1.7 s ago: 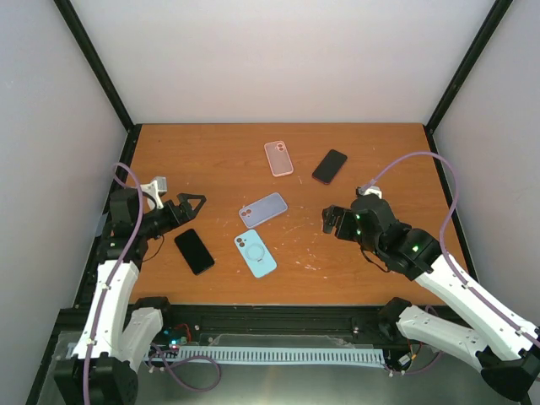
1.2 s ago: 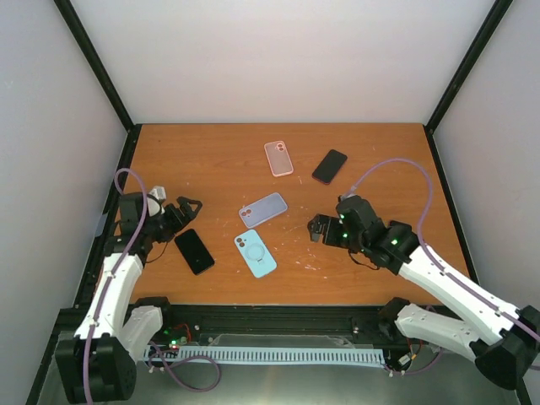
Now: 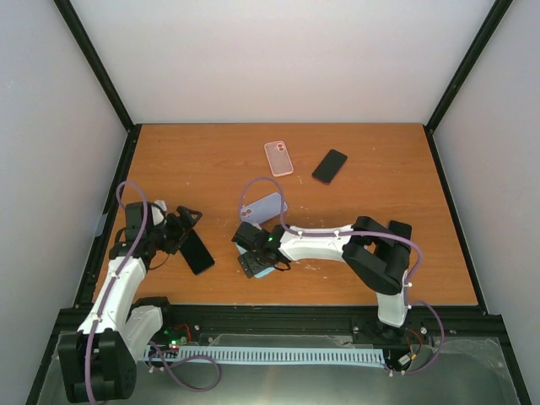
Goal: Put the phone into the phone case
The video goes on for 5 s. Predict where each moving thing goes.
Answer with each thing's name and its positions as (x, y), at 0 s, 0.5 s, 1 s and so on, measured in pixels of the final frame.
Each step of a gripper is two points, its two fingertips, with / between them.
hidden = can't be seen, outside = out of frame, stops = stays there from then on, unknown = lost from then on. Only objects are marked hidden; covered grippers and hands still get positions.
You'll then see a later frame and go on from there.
light blue phone case: (255, 253) (250, 251) (245, 249) (241, 248) (249, 249) (253, 253) (262, 258) (267, 259) stops
robot's left gripper: (186, 234)/(200, 214) (201, 232)/(210, 219) (217, 237)/(221, 226) (235, 234)/(235, 232) (244, 232)/(245, 231) (247, 239)/(249, 239) (255, 242)/(268, 238) (220, 236)/(245, 223) (189, 251)/(215, 233) (185, 257)/(209, 239) (179, 261)/(204, 242)
robot's right gripper: (247, 267)/(270, 253) (248, 266)/(269, 255) (241, 255)/(259, 255) (235, 254)/(248, 256) (243, 251)/(263, 253) (276, 250)/(301, 251) (286, 246)/(312, 248) (287, 247)/(314, 248) stops

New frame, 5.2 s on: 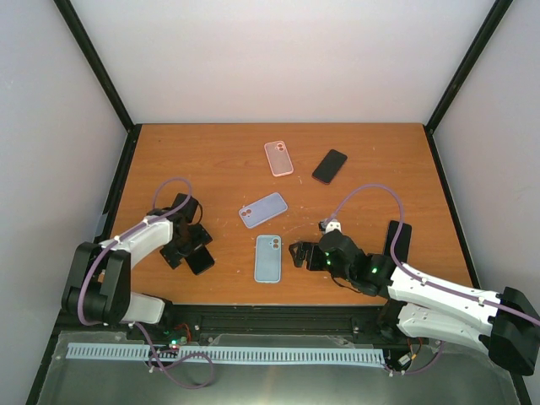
black phone: (194, 251) (194, 251) (199, 251) (221, 244) (222, 244) (222, 244) (222, 244) (222, 244) (225, 246) (244, 246) (256, 241)
robot's left gripper: (179, 261)/(204, 243) (179, 261)/(203, 244) (184, 259)/(206, 245) (212, 251)/(230, 239) (204, 248)/(228, 233) (208, 248)/(233, 232) (209, 249)/(233, 233) (209, 250)/(230, 235) (214, 250)/(233, 237) (234, 247)/(255, 237) (244, 240)/(264, 231)
robot's right gripper: (291, 246)/(318, 247) (291, 246)/(318, 247) (289, 248)/(316, 248) (274, 251)/(295, 250) (266, 250)/(287, 249) (270, 248)/(291, 246) (275, 247)/(297, 245) (275, 247)/(298, 245) (269, 253)/(290, 251) (262, 255)/(273, 254) (261, 258)/(263, 258)

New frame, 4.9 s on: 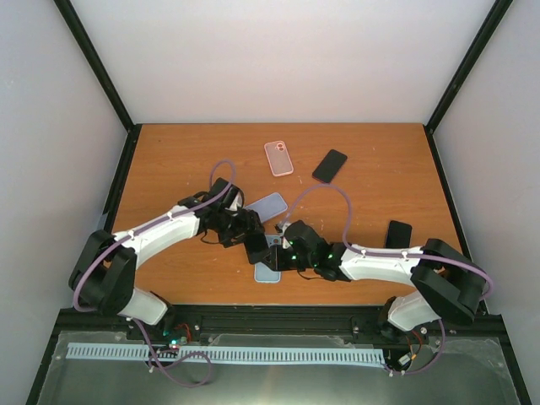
black phone: (255, 241) (261, 241) (270, 251) (270, 252) stops
robot's left gripper: (244, 240)/(263, 230) (248, 239)/(271, 228) (242, 241)/(266, 233) (246, 251)/(266, 244) (254, 254)/(267, 248) (251, 251)/(263, 246) (253, 250)/(263, 246) (258, 255)/(265, 252) (258, 257)/(265, 253) (259, 259)/(263, 257) (259, 260)/(263, 257)
robot's right gripper: (260, 258)/(264, 258) (265, 258)/(266, 258) (275, 271)/(277, 271) (271, 271)/(273, 271) (269, 271)/(273, 272) (282, 257)/(290, 259) (276, 253)/(280, 254) (273, 252)/(276, 253) (279, 253)/(289, 254) (269, 255)/(282, 258) (270, 256)/(281, 262)

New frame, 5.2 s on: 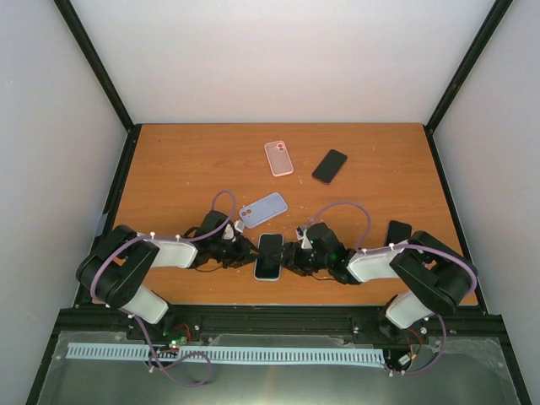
light blue phone case: (268, 256) (266, 255) (264, 254) (267, 249) (270, 238) (272, 232) (274, 229) (277, 231) stops
black phone: (268, 256) (266, 255) (264, 254) (267, 248) (270, 238) (272, 232) (274, 229) (277, 231) stops
robot's left gripper: (257, 259)/(263, 255) (254, 259)/(261, 255) (254, 260)/(261, 255) (254, 261)/(264, 254) (252, 244)/(258, 240) (260, 249)/(262, 246) (263, 248)/(264, 247) (264, 245)/(264, 244) (263, 246)/(264, 244) (264, 245)/(265, 244) (264, 241)/(264, 240)
robot's right gripper: (269, 256)/(279, 262) (263, 252)/(271, 258) (269, 257)/(270, 258) (270, 254)/(271, 255) (276, 239)/(277, 240) (277, 232)/(277, 233) (275, 232)/(278, 236) (274, 239)/(277, 243) (277, 242)/(278, 244) (278, 243)/(280, 249) (277, 247)/(277, 248)

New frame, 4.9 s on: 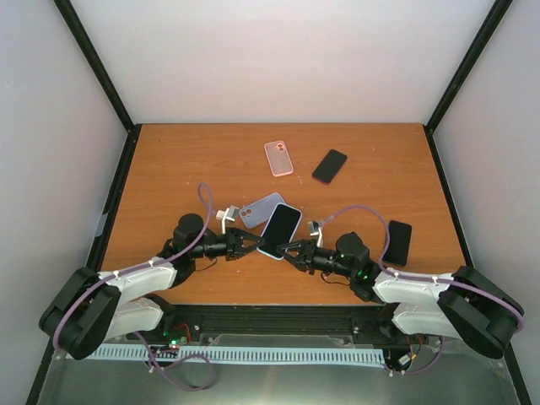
light blue phone case: (279, 231) (282, 231) (281, 244) (277, 252) (276, 251) (260, 242) (244, 233) (231, 227) (227, 230) (223, 233) (220, 235)
black phone: (279, 231) (282, 231) (281, 244) (277, 252) (276, 251) (260, 242) (244, 233) (231, 226) (227, 229) (223, 232) (220, 234)
robot's left gripper: (264, 241)/(264, 240) (265, 241)/(266, 241) (262, 253)/(262, 253) (259, 261)/(259, 260) (258, 258)/(258, 258) (240, 245)/(242, 244) (229, 244)/(231, 243) (215, 233)/(217, 231) (212, 241)/(215, 239) (201, 256)/(218, 239) (201, 234)/(221, 222)
robot's right gripper: (277, 248)/(277, 250) (277, 247)/(280, 252) (284, 239)/(291, 247) (289, 237)/(291, 239) (291, 238)/(298, 245) (298, 237)/(312, 246) (301, 238)/(319, 247) (300, 239)/(321, 248) (305, 241)/(328, 251) (310, 235)/(336, 242) (293, 205)/(307, 204)

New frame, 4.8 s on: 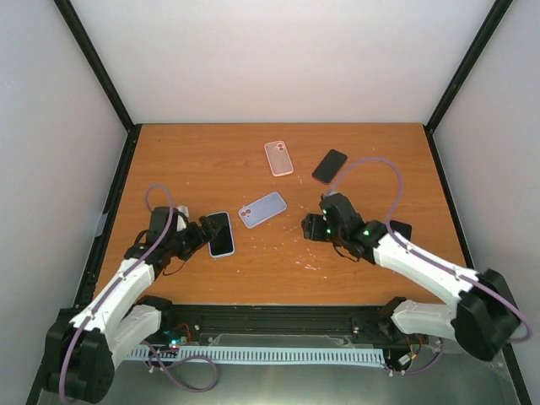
lavender phone case: (262, 210) (262, 210) (262, 210) (263, 214) (261, 221) (259, 226) (259, 226) (260, 227) (264, 225) (272, 233) (280, 241)
robot's left gripper: (199, 242)/(219, 226) (203, 229)/(223, 220) (203, 228)/(222, 220) (202, 229)/(221, 220) (202, 232)/(221, 222) (205, 237)/(223, 226) (206, 238)/(224, 227) (206, 239)/(224, 228) (210, 240)/(228, 229) (219, 239)/(236, 229) (220, 237)/(237, 229)
robot's right gripper: (303, 223)/(323, 224) (272, 188)/(283, 183) (251, 192)/(260, 183) (255, 200)/(266, 191) (268, 219)/(281, 211) (273, 244)/(283, 238) (275, 229)/(285, 223) (275, 224)/(279, 220) (286, 233)/(286, 233) (294, 258)/(304, 258) (319, 231)/(349, 238)

